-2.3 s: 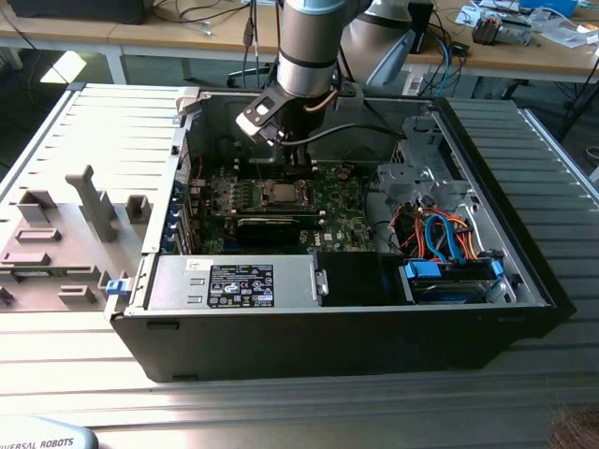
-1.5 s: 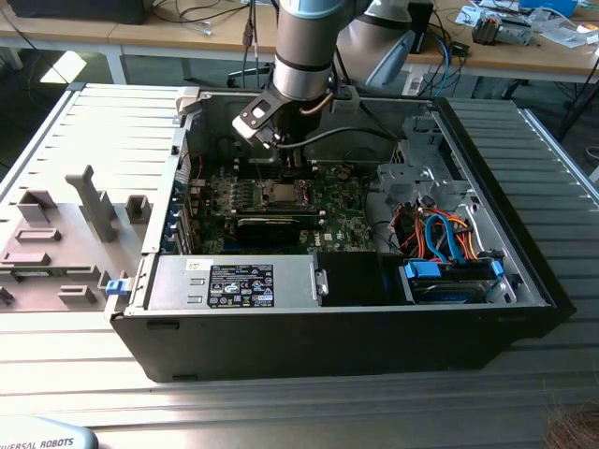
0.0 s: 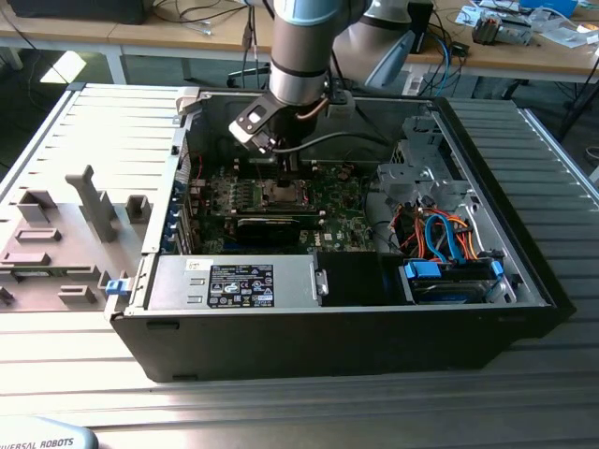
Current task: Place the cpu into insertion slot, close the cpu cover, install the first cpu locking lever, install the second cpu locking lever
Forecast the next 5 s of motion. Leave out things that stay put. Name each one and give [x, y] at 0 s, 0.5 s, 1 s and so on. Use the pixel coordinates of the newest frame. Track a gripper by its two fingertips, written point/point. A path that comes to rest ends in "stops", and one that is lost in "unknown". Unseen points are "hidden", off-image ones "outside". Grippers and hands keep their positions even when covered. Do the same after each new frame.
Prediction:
gripper: [284, 186]/[284, 186] [281, 188]/[281, 188] [277, 189]/[277, 189] [273, 191]/[273, 191] [273, 192]/[273, 192] [282, 192]/[282, 192] [287, 192]/[287, 191] [288, 187]/[288, 187] [288, 183]/[288, 183] stops

